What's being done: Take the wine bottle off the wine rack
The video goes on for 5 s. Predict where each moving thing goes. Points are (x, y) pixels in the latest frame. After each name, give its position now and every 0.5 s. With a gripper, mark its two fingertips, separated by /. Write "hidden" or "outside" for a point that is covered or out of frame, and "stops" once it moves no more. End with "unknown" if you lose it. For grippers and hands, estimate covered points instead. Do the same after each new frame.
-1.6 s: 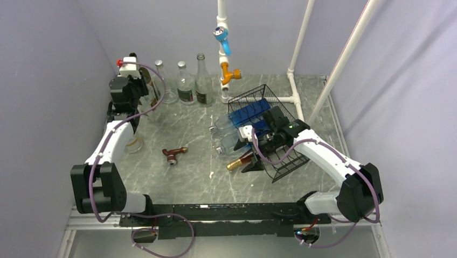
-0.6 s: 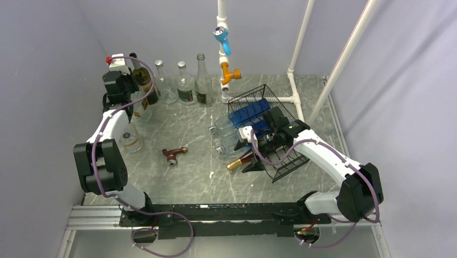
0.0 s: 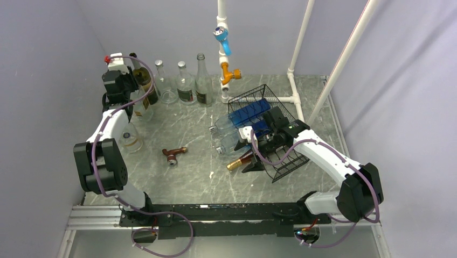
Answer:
robot's left gripper: (126, 78)/(134, 76) (118, 69)/(136, 66) (113, 67)/(135, 61) (124, 80)/(144, 75) (144, 101)/(161, 99) (170, 126)/(182, 126) (187, 148)/(198, 149) (196, 161)/(206, 161) (199, 163)/(210, 163) stops

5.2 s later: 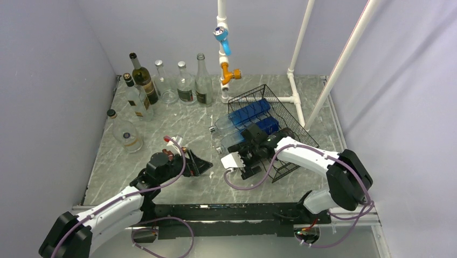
dark wine bottle with gold foil: (266, 147) (266, 147) (266, 147) (264, 148) (257, 153) (250, 158) (243, 162) (239, 165) (237, 166) stops
robot's left gripper: (201, 163)/(212, 164) (200, 165)/(211, 165) (200, 166)/(211, 166) (199, 166)/(210, 166) (198, 167)/(210, 167) (196, 167)/(208, 166) (195, 166)/(207, 166) (192, 164)/(204, 163) (187, 164)/(200, 162) (184, 163)/(195, 160) (183, 166)/(194, 161)
robot's right gripper: (246, 171)/(237, 154) (247, 168)/(240, 154) (250, 166)/(244, 153) (247, 163)/(243, 154) (241, 168)/(237, 159) (233, 174)/(228, 165) (227, 177)/(222, 168) (222, 181)/(218, 172) (220, 181)/(216, 172) (218, 180)/(214, 170) (216, 180)/(212, 170)

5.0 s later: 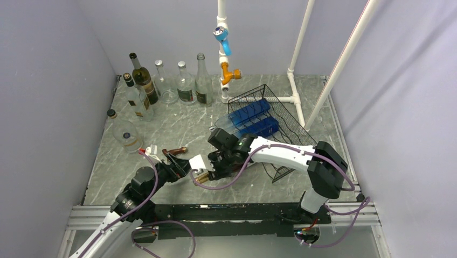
robot's left gripper: (183, 166)/(194, 161) (182, 164)/(193, 160) (182, 166)/(192, 161) (184, 162)/(194, 158) (186, 156)/(194, 155) (188, 151)/(194, 153) (192, 148)/(197, 151) (195, 146)/(202, 149) (200, 145)/(206, 149) (204, 143)/(209, 147) (206, 143)/(209, 145)
robot's right gripper: (215, 179)/(211, 170) (213, 180)/(209, 170) (212, 181)/(209, 171) (213, 179)/(209, 170) (212, 173)/(210, 164) (208, 170)/(207, 161) (206, 165)/(206, 156) stops

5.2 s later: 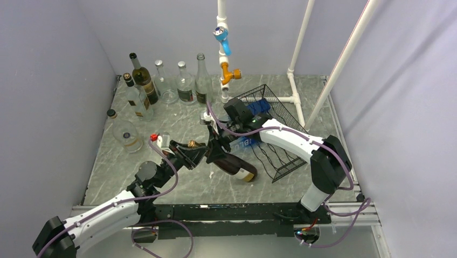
dark wine bottle with gold foil: (229, 163) (226, 164) (217, 164) (204, 158) (196, 150) (191, 140) (186, 130) (178, 121) (170, 110) (163, 105) (158, 101)
robot's left gripper: (205, 144)/(208, 146) (202, 146)/(205, 148) (196, 143)/(200, 146) (188, 137)/(193, 140) (191, 126)/(197, 129) (186, 115)/(191, 118) (180, 104)/(186, 106) (170, 92)/(175, 93) (159, 81)/(165, 81) (152, 78)/(158, 78) (147, 74)/(153, 74)
robot's right gripper: (206, 162)/(205, 154) (212, 165)/(208, 150) (229, 152)/(224, 135) (234, 149)/(230, 132) stops

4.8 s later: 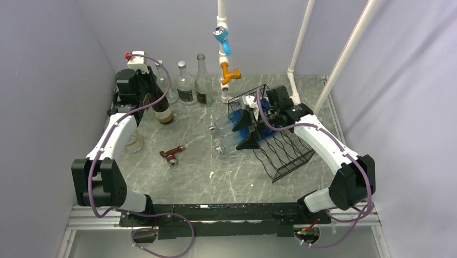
robot's left gripper: (148, 75)/(154, 75) (144, 72)/(153, 72) (121, 41)/(147, 39) (127, 59)/(152, 59) (150, 99)/(168, 99) (164, 126)/(177, 127) (177, 140)/(187, 140) (192, 149)/(201, 151) (197, 153)/(205, 153) (199, 153)/(207, 152) (199, 155)/(208, 150)

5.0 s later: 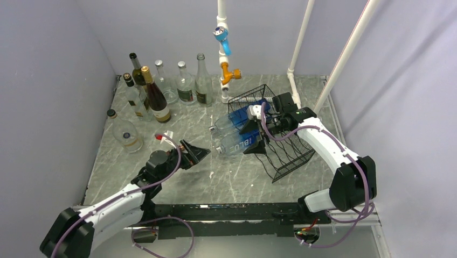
blue square bottle: (249, 135) (249, 135) (249, 135) (248, 136) (247, 138) (243, 140) (238, 142) (233, 145) (230, 147) (224, 150) (219, 153)
robot's left gripper: (200, 155)/(209, 150) (213, 158)/(221, 150) (222, 156)/(227, 145) (227, 150)/(229, 138) (229, 149)/(231, 138) (225, 150)/(226, 142) (217, 157)/(219, 149) (212, 161)/(215, 155) (203, 163)/(210, 159) (197, 164)/(206, 164) (192, 161)/(203, 166)
robot's right gripper: (244, 152)/(239, 134) (244, 153)/(240, 135) (244, 154)/(240, 136) (245, 154)/(240, 136) (245, 155)/(240, 136) (245, 155)/(240, 137) (245, 155)/(240, 137) (245, 155)/(240, 137) (245, 155)/(240, 137) (245, 157)/(240, 138) (237, 166)/(229, 145)

